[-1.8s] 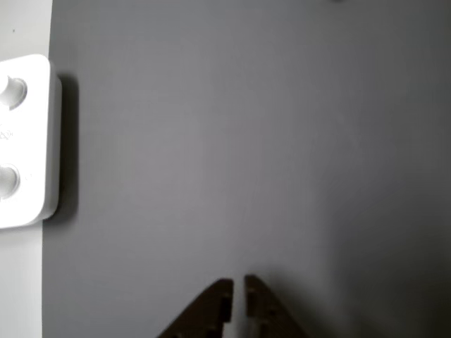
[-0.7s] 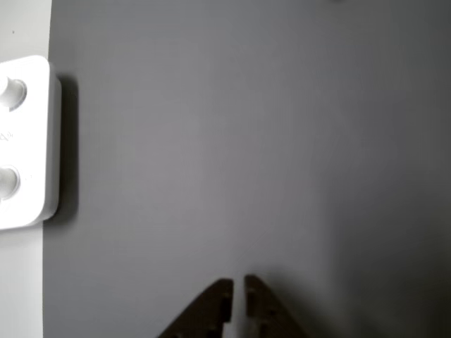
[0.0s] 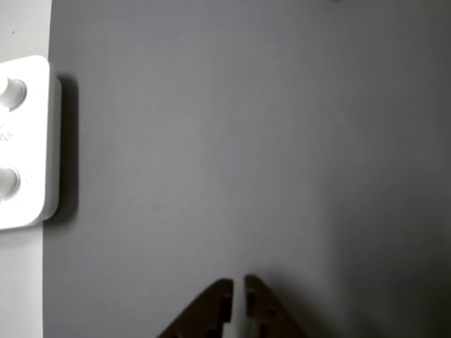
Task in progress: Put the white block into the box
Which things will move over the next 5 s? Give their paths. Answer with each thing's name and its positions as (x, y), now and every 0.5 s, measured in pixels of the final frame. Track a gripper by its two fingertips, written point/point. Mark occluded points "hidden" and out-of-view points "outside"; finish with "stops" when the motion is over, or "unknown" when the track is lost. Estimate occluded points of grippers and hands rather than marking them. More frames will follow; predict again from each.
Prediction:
white block: hidden hidden hidden hidden (295, 81) (289, 119) (275, 201) (254, 234) (246, 212) (243, 219) (243, 220)

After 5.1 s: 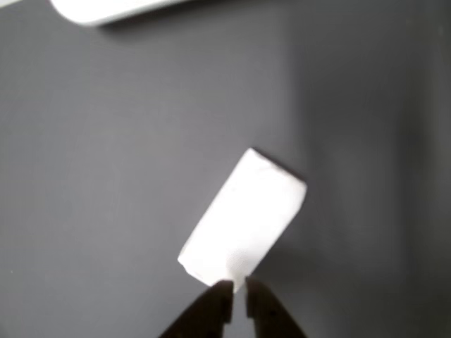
white block: (242, 220) (230, 232) (221, 245) (209, 240) (193, 237) (178, 258) (190, 274) (195, 275) (200, 274) (205, 273) (209, 273)
black gripper: (228, 282)/(249, 277) (228, 282)/(249, 277) (204, 278)/(249, 277) (144, 274)/(249, 275) (121, 275)/(249, 275) (118, 276)/(248, 275) (118, 276)/(248, 275) (145, 273)/(249, 273) (152, 273)/(251, 274) (159, 273)/(254, 275) (163, 273)/(256, 276)

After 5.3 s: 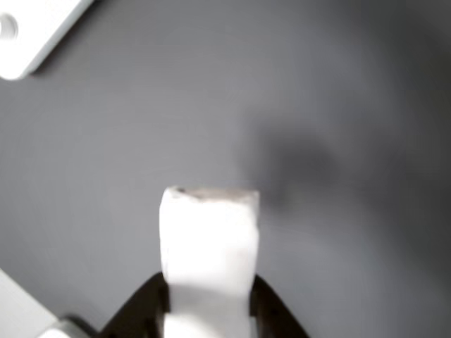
white block: (209, 273) (209, 273) (209, 273) (209, 273) (209, 273) (209, 273) (209, 273) (204, 271) (192, 268) (161, 253) (192, 235)
black gripper: (163, 273)/(256, 276) (163, 273)/(256, 276) (163, 273)/(256, 276) (163, 274)/(256, 276) (163, 274)/(256, 276) (163, 274)/(256, 276) (163, 274)/(256, 276) (139, 277)/(254, 276) (78, 284)/(249, 276) (73, 285)/(249, 276) (73, 285)/(249, 276)

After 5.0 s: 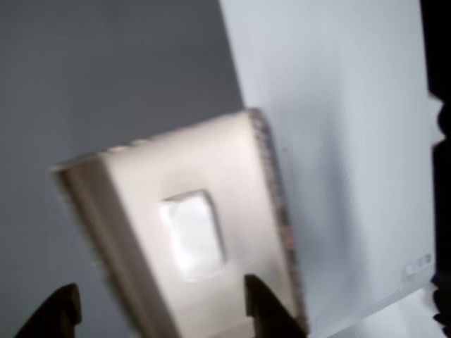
white block: (192, 235) (310, 180) hidden hidden hidden hidden hidden hidden hidden hidden hidden
black gripper: (73, 285)/(249, 276) (163, 273)/(249, 276) (210, 279)/(249, 277) (228, 281)/(249, 277) (228, 281)/(249, 277) (228, 281)/(249, 277) (228, 281)/(249, 277) (209, 277)/(248, 276) (210, 277)/(249, 276) (229, 281)/(249, 277) (229, 281)/(249, 277)

